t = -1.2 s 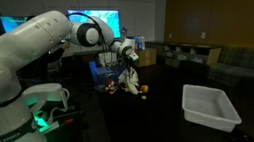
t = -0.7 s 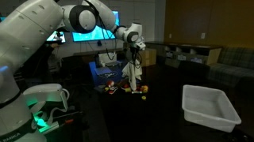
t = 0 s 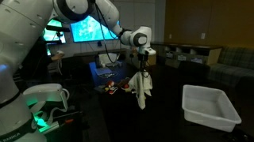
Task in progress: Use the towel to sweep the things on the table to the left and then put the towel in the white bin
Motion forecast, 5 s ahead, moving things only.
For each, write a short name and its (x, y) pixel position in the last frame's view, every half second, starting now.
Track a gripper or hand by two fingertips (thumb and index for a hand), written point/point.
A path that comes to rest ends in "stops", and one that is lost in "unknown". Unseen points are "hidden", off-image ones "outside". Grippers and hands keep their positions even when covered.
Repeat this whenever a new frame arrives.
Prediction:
white towel: (141, 87) (142, 101) (141, 104) (139, 99) (136, 91) (135, 85) (141, 77) (143, 75) (148, 77) (161, 81) (179, 81)
small yellow toy: (144, 97) hidden hidden hidden hidden hidden (135, 93) stops
human hand: (60, 54)/(63, 55) (67, 60)/(71, 61) (72, 60)/(76, 62) (75, 58)/(78, 60) (75, 57)/(79, 58) outside outside outside (62, 41)/(65, 43) (69, 41)/(72, 43) (78, 41)/(82, 43)
gripper: (142, 75)/(142, 74) (144, 93)/(144, 93) (142, 97)/(142, 97) (140, 91)/(140, 90) (136, 84)/(136, 83) (136, 76)/(136, 76) (142, 68)/(142, 67) (146, 65)/(146, 65) (149, 66)/(149, 65) (162, 70)/(162, 69) (181, 68)/(181, 68)

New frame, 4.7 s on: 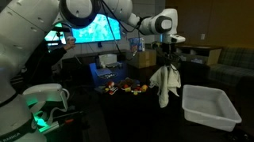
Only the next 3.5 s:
white towel: (166, 83) (185, 80) (196, 87) (199, 99) (200, 103) (201, 108) stops
human hand: (71, 41)/(75, 43) (81, 42)/(85, 44) (86, 55)/(90, 56) outside outside outside outside outside
gripper: (168, 70)/(168, 70) (187, 67)/(187, 66) (198, 73)/(197, 72) (201, 87)/(200, 86) (201, 92)/(200, 87) (191, 83)/(187, 76) (176, 66)/(171, 60) (167, 57)/(163, 52)

